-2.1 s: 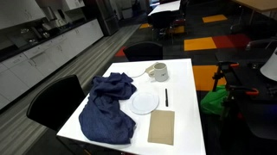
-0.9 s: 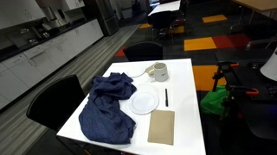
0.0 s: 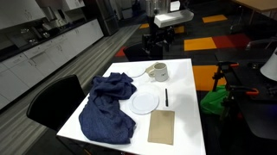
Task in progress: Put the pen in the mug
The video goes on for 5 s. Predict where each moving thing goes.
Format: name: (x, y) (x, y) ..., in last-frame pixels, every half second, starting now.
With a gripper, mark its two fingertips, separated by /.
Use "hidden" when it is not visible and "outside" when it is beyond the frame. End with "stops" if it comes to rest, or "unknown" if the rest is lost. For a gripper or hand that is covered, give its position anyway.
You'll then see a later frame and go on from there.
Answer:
gripper: (165, 51)/(150, 56) (169, 60)/(154, 66) (169, 62)/(154, 68) (167, 72)/(152, 76) (166, 77)/(151, 80) (168, 81)/(154, 84) (169, 82)/(155, 84) (169, 86)/(155, 88) (170, 88)/(159, 89) (171, 91)/(161, 91) (172, 93)/(162, 94)

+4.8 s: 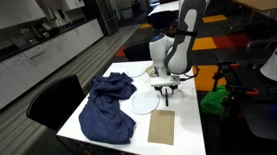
black pen: (167, 98) (167, 98) (166, 97) (164, 93) (162, 83) (160, 71) (160, 62) (161, 58) (156, 46) hidden hidden
gripper: (172, 93)/(162, 93) (172, 94)/(163, 94) (167, 94)/(165, 94) (164, 91)/(163, 91) (162, 80)/(160, 80) (160, 66)/(158, 66) (162, 56)/(160, 55) (164, 52)/(163, 51) (162, 35)/(160, 35) (162, 39)/(160, 39) (164, 46)/(162, 46)

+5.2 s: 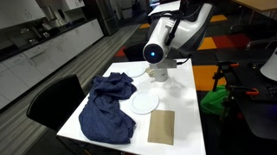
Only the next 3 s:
gripper: (165, 47)/(163, 47) (161, 47)/(160, 47) (159, 51)/(157, 51) (160, 57)/(158, 57) (162, 60)/(157, 60) (164, 59)/(152, 61) (162, 51)/(148, 51)

